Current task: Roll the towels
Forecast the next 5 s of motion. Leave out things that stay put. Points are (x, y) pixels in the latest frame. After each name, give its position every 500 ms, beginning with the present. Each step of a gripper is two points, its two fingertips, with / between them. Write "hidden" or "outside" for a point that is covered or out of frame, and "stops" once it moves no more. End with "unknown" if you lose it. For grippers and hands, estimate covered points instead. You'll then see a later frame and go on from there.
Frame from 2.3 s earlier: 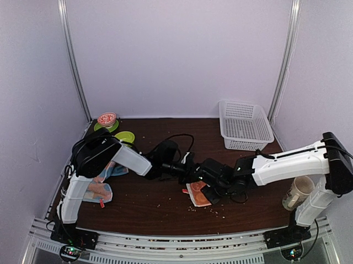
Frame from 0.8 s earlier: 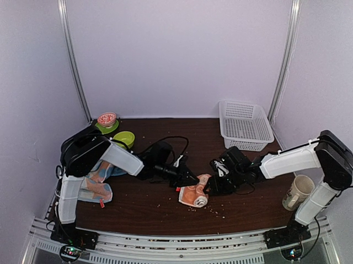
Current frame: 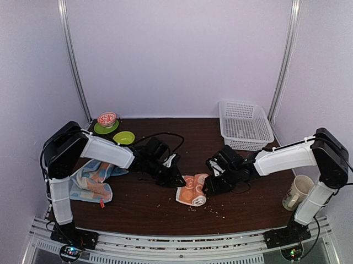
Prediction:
robot's left gripper: (183, 186)/(185, 185) (183, 188)/(184, 188) (183, 189)/(185, 189) (183, 189)/(185, 189) (176, 192)/(180, 192) (185, 177)/(188, 176) (190, 181)/(192, 180) (190, 179)/(193, 178) (190, 180)/(192, 179) (188, 180)/(190, 179) (185, 180)/(187, 179)
robot's right gripper: (203, 191)/(212, 190) (201, 189)/(211, 187) (196, 187)/(207, 186) (192, 186)/(202, 187) (188, 188)/(197, 188) (188, 188)/(198, 188) (186, 189)/(196, 188) (187, 190)/(202, 189) (187, 196)/(201, 195) (193, 184)/(205, 186) (189, 187)/(195, 189)

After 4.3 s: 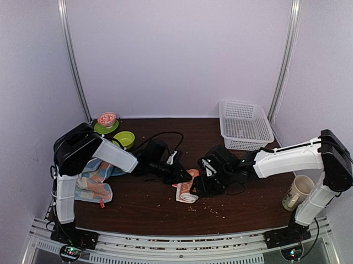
robot's left gripper: (189, 180)/(191, 179) (187, 180)/(189, 179) (178, 183)/(180, 182) (175, 181)/(177, 180) (186, 172)/(189, 170) (191, 175)/(194, 173) (191, 175)/(192, 174) (190, 176)/(192, 175) (187, 178)/(188, 177) stops
robot's right gripper: (191, 191)/(205, 191) (189, 188)/(201, 191) (190, 186)/(193, 186) (196, 186)/(200, 185) (195, 186)/(199, 185) (192, 187)/(199, 185) (192, 186)/(204, 182) (200, 180)/(209, 183) (194, 178)/(203, 182) (199, 176)/(206, 180) (194, 178)/(202, 182)

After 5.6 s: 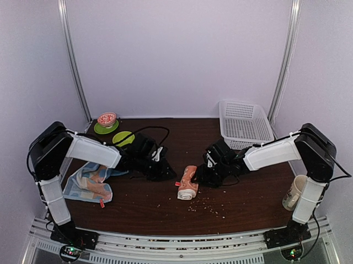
robot's left gripper: (174, 177)/(176, 176) (189, 180)/(191, 179) (190, 181)/(192, 181) (191, 181)/(193, 180) (190, 180)/(193, 179) (189, 176)/(192, 175) (174, 171)/(179, 170) (149, 183)/(154, 181) (146, 183)/(151, 181) (144, 186)/(149, 184) (144, 186)/(149, 184)
robot's right gripper: (191, 181)/(201, 184) (192, 181)/(201, 184) (194, 180)/(205, 182) (189, 193)/(200, 194) (192, 187)/(203, 189) (199, 174)/(212, 179) (189, 171)/(207, 179) (185, 176)/(204, 184) (180, 175)/(200, 182) (181, 181)/(200, 186) (185, 184)/(195, 186)

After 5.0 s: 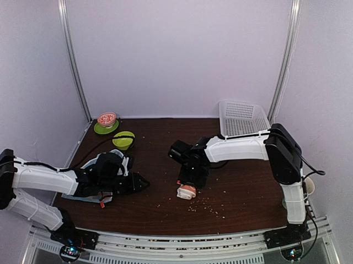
orange patterned towel: (189, 183) (215, 153) (235, 130) (241, 125) (237, 129) (234, 134) (229, 133) (222, 127) (222, 133) (223, 139) (224, 139)
white plastic basket: (245, 126) (245, 126) (245, 126) (243, 130) (239, 137) (234, 145) (232, 148) stops
robot's left gripper: (144, 186)/(149, 184) (147, 185)/(152, 183) (154, 182)/(159, 180) (160, 175)/(166, 173) (164, 175)/(169, 173) (163, 177)/(169, 175) stops
robot's right gripper: (186, 184)/(195, 186) (201, 164)/(205, 166) (244, 117)/(247, 119) (236, 122)/(239, 124) (233, 144)/(236, 146) (229, 158)/(232, 160) (226, 131)/(228, 134) (221, 124)/(223, 127) (221, 132)/(224, 134) (221, 135)/(229, 142) (223, 127)/(234, 137)

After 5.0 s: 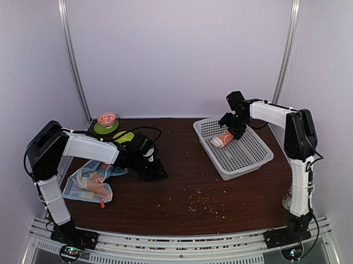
orange patterned towel: (224, 139) (224, 138) (224, 138) (223, 137) (225, 139) (227, 143) (227, 144) (227, 144) (226, 143) (226, 143) (221, 148)
white plastic basket: (233, 147) (233, 147) (233, 147) (233, 147) (233, 147) (233, 147) (233, 147) (233, 147) (233, 147) (233, 147) (222, 152)
robot's left gripper: (162, 178)/(167, 176) (163, 178)/(168, 176) (162, 178)/(167, 176) (162, 178)/(167, 176) (162, 178)/(167, 176) (161, 179)/(166, 177) (161, 178)/(167, 176) (162, 177)/(167, 175) (164, 176)/(169, 174) (168, 165)/(173, 164) (165, 161)/(170, 160)
robot's right gripper: (223, 127)/(234, 137) (225, 140)/(230, 146) (224, 144)/(224, 144) (220, 141)/(221, 142) (227, 123)/(230, 127) (227, 130)/(230, 133) (235, 136)/(238, 139) (232, 147)/(234, 149) (227, 135)/(229, 137) (227, 123)/(233, 128) (208, 158)/(215, 162)

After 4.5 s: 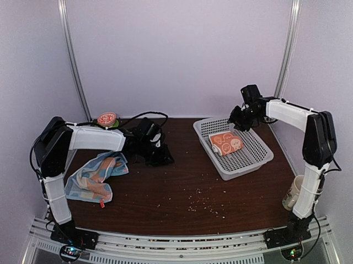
orange patterned towel: (226, 143) (220, 149) (215, 155) (211, 159) (212, 159) (213, 159) (214, 156) (213, 152) (213, 147) (211, 150) (209, 152)
white plastic basket: (233, 147) (221, 152) (209, 157) (201, 160) stops
robot's left gripper: (169, 164)/(174, 162) (164, 161)/(169, 160) (143, 162)/(149, 161) (145, 160)/(152, 159) (152, 159)/(158, 158) (150, 161)/(157, 160) (150, 162)/(156, 161) (151, 164)/(157, 164) (152, 165)/(158, 165) stops
robot's right gripper: (228, 122)/(233, 127) (207, 159)/(214, 163) (170, 167)/(177, 172) (202, 130)/(212, 131) (197, 155)/(210, 147) (200, 165)/(212, 154) (203, 168)/(212, 159) (210, 161)/(210, 161) (213, 146)/(213, 146) (210, 148)/(211, 148) (205, 150)/(206, 150)

